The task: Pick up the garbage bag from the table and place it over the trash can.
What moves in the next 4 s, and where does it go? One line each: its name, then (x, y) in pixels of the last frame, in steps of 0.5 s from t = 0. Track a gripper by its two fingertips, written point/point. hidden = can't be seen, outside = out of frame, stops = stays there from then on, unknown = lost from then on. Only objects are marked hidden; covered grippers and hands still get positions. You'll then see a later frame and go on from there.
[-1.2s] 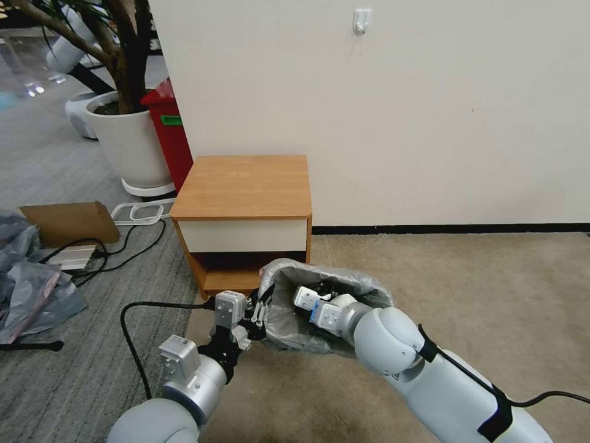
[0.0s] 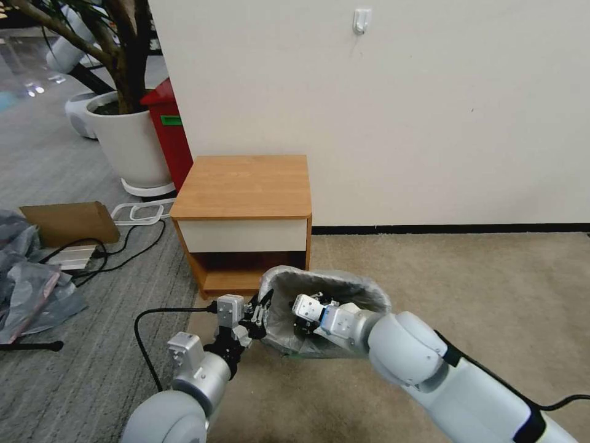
trash can with gray bag: (324, 312) (314, 322) (318, 345) (320, 371) (309, 372) (301, 367) stops
robot's left gripper: (268, 289)/(272, 290) (260, 308)/(263, 307) (264, 334)/(267, 332) (265, 350)/(269, 349) (254, 354)/(259, 353) (236, 359)/(261, 354) (195, 311)/(237, 309) (146, 311)/(198, 313) (148, 317)/(200, 320)
robot's right gripper: (291, 304)/(291, 305) (307, 289)/(307, 289) (378, 273)/(361, 277) (421, 286)/(377, 287) (425, 293)/(378, 294) (424, 293)/(377, 294) (430, 299)/(383, 299) (447, 320)/(397, 317) (453, 321)/(401, 318)

